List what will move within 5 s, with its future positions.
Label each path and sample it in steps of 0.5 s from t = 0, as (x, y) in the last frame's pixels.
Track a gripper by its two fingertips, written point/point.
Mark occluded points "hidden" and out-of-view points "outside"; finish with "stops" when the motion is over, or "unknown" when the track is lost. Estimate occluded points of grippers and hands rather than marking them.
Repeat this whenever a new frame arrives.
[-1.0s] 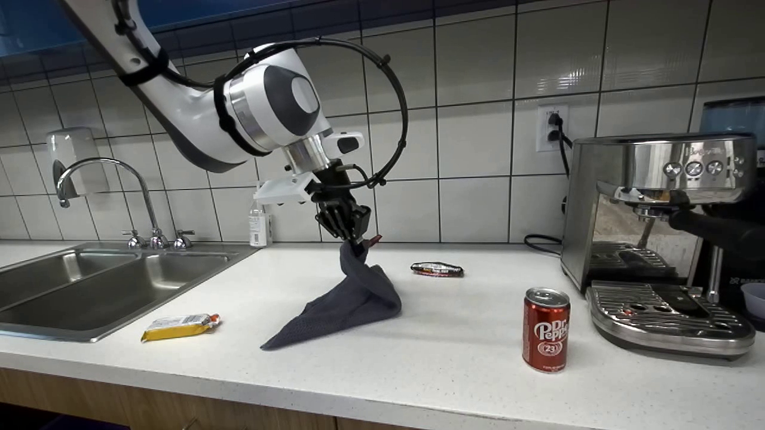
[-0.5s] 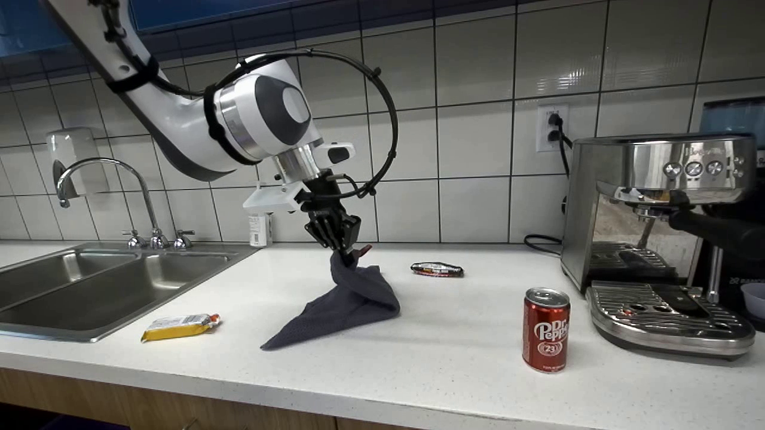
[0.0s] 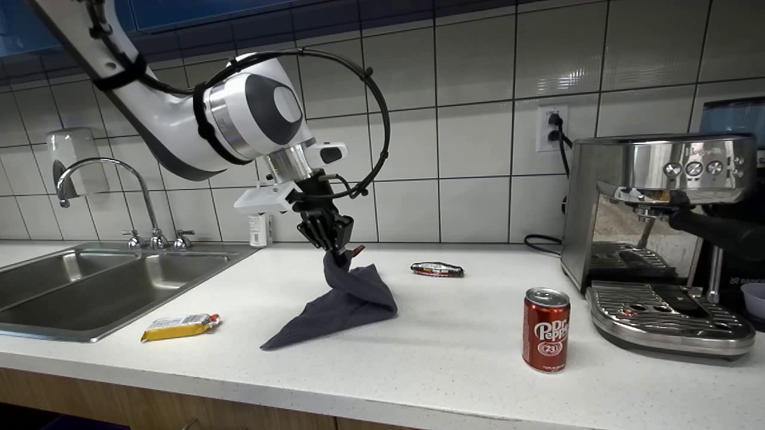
dark gray cloth: (338, 302) (334, 301) (329, 303) (326, 305) (325, 306) (323, 308) (323, 308) stops
gripper: (342, 265)/(341, 265) (335, 262)/(334, 262) (324, 269)/(323, 269) (317, 275)/(315, 275) (314, 281)/(313, 281) (310, 286)/(308, 286) (309, 290)/(308, 290) (307, 294)/(306, 294) (307, 298)/(301, 298) (314, 294)/(290, 294) (315, 292)/(284, 289)

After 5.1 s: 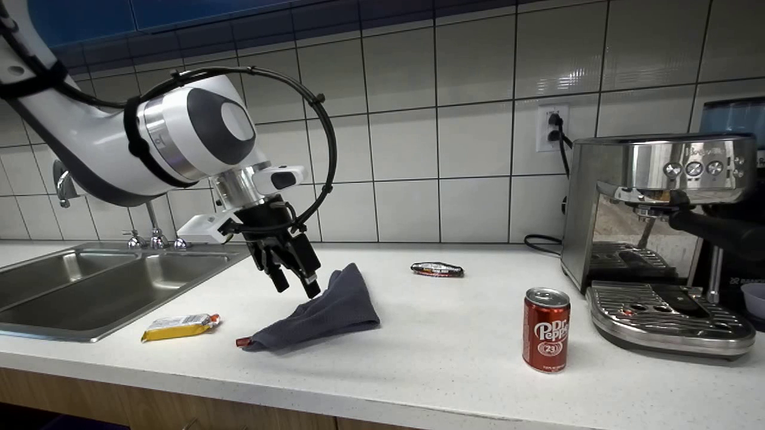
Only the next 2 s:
gripper: (314, 294)/(283, 291) (318, 290)/(283, 289) (332, 285)/(290, 288) (339, 284)/(291, 288) (340, 283)/(287, 288)

